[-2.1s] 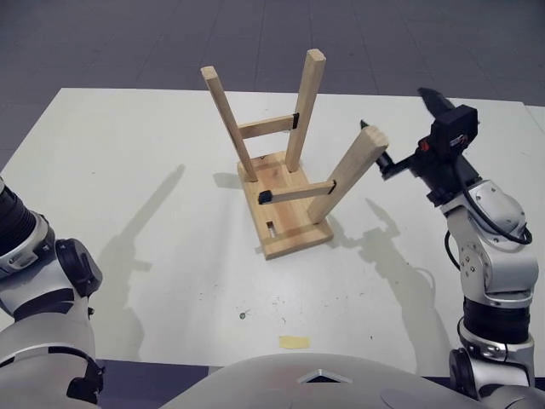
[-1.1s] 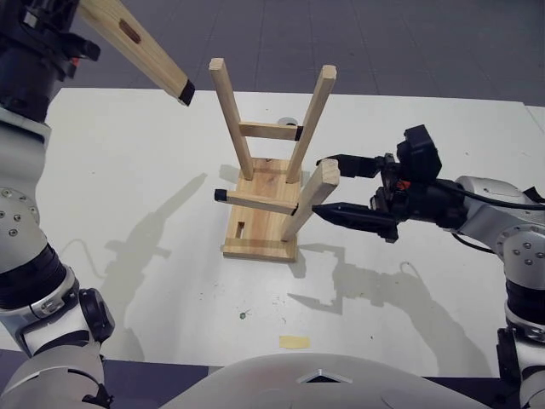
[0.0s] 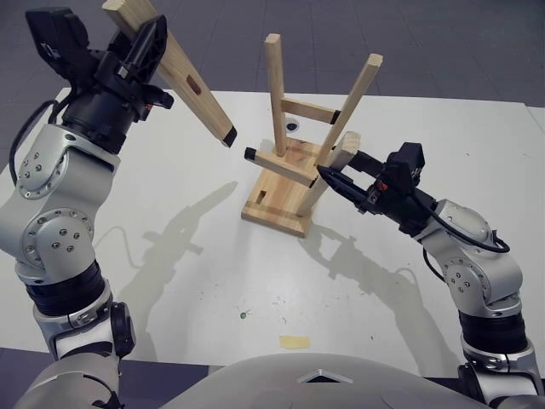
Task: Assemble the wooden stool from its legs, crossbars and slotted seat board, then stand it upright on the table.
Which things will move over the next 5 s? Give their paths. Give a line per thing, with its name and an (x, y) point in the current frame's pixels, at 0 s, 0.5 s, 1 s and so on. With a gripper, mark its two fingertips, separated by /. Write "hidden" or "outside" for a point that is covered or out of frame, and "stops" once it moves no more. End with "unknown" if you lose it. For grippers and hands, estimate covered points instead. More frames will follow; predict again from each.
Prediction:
wooden stool frame with slotted seat: (302, 152) (308, 148) (310, 147) (309, 146) (308, 145) (307, 144) (308, 144) (324, 156) (345, 176) (349, 179) (349, 179)
wooden leg with black-taped tip: (173, 69) (206, 119) (221, 135) (225, 132) (232, 132) (238, 131) (242, 133) (256, 140) (276, 152) (279, 155) (279, 156)
left gripper: (163, 15)/(136, 19) (196, 76)/(173, 79) (211, 97)/(189, 100) (218, 95)/(196, 98) (229, 97)/(207, 98) (240, 98)/(218, 98) (245, 100)/(223, 101) (262, 110)/(241, 107) (287, 125)/(266, 117) (294, 127)/(271, 121) (292, 129)/(270, 123)
right gripper: (317, 166)/(339, 149) (319, 161)/(341, 146) (318, 159)/(340, 144) (314, 159)/(336, 144) (310, 160)/(332, 145) (306, 161)/(327, 146) (306, 156)/(326, 138) (333, 88)/(358, 78) (351, 43)/(380, 40) (296, 137)/(320, 109) (342, 73)/(371, 65)

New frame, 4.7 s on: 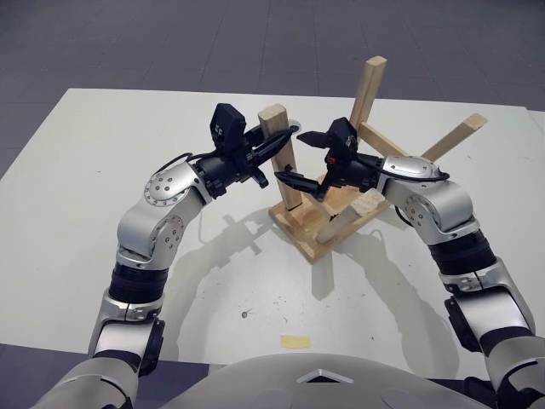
wooden stool frame with slotted seat: (351, 180) (347, 178) (347, 178) (347, 178) (343, 178) (330, 177) (318, 177) (314, 176) stops
wooden leg with black-taped tip: (280, 157) (278, 156) (278, 156) (278, 156) (273, 154) (260, 149) (247, 144) (242, 142) (243, 142) (254, 132) (258, 129)
left gripper: (297, 128)/(272, 123) (289, 130)/(268, 124) (306, 98)/(272, 84) (323, 65)/(275, 44) (308, 49)/(251, 27) (244, 58)/(185, 43) (180, 68)/(119, 58) (201, 174)/(161, 147) (256, 238)/(231, 196) (265, 223)/(239, 182) (265, 219)/(246, 191)
right gripper: (274, 174)/(296, 137) (387, 6)/(421, 16) (378, 13)/(406, 21) (370, 19)/(391, 26) (375, 29)/(395, 34) (398, 46)/(429, 48) (421, 62)/(463, 62) (418, 148)/(457, 126) (370, 220)/(398, 181) (343, 241)/(368, 204) (338, 236)/(360, 212)

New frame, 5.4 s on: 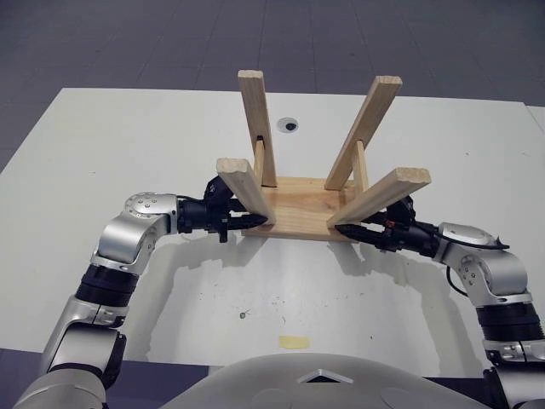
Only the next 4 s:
wooden stool frame with slotted seat: (312, 173) (303, 172) (294, 165) (294, 165) (293, 165) (294, 155) (297, 110) (252, 87) (252, 87)
wooden leg with black-taped tip: (258, 129) hidden (252, 179) (252, 179) (251, 180) (245, 179) (243, 149) (230, 126) (230, 126)
left gripper: (267, 219)/(255, 204) (257, 196)/(246, 187) (235, 159)/(221, 153) (226, 186)/(212, 167) (245, 218)/(235, 198) (239, 189)/(228, 179) (230, 92)/(219, 104) (189, 47)/(180, 61) (146, 44)/(77, 51)
right gripper: (335, 227)/(353, 216) (347, 194)/(360, 191) (369, 162)/(381, 163) (353, 200)/(371, 184) (332, 210)/(348, 193) (352, 189)/(363, 182) (398, 105)/(399, 122) (447, 33)/(431, 73) (391, 107)/(416, 131)

